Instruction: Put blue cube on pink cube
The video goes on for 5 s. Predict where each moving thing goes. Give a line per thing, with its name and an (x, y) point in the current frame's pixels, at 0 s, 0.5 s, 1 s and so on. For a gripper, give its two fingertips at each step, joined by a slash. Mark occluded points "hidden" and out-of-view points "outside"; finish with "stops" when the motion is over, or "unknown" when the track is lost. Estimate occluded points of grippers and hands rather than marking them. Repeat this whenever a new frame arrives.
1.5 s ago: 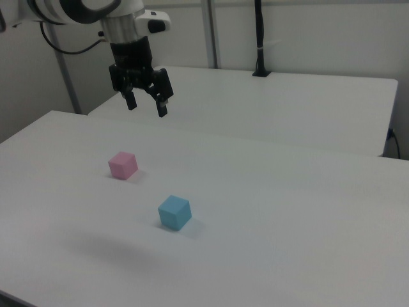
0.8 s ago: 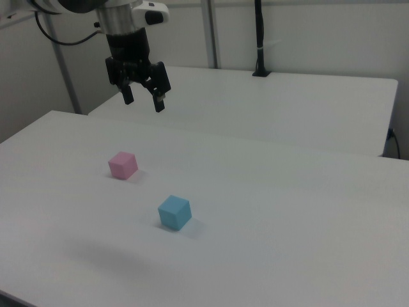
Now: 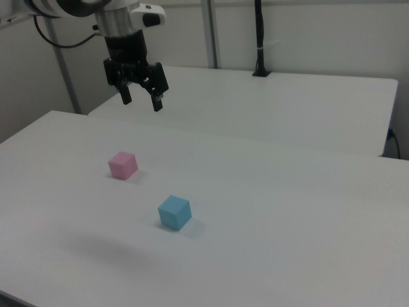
gripper: (159, 110)/(130, 104) (159, 111)/(131, 105) (160, 112)/(131, 106) (160, 116)/(131, 110) (161, 116)/(132, 110) (165, 127)/(136, 120) (173, 154)/(146, 147) (176, 180)/(150, 173) (181, 193)/(155, 185) (183, 210)/(158, 203) (183, 215)/(165, 210)

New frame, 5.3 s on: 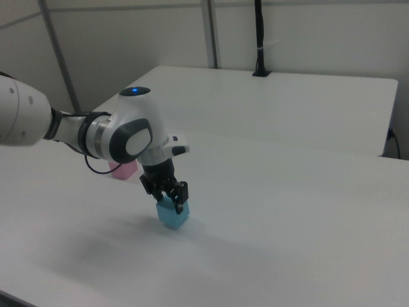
blue cube: (173, 210) (154, 176) (136, 142) (126, 132) (121, 136) (116, 141) (116, 145) (116, 149) stops
gripper: (181, 212)/(165, 207) (160, 176)/(143, 172) (143, 136)/(126, 133) (126, 129)/(110, 126) (120, 135)/(106, 132) (122, 142)/(109, 139) (119, 146)/(106, 142) (120, 149)/(106, 146) (123, 152)/(107, 149) (128, 141)/(108, 136) (128, 110)/(108, 104)

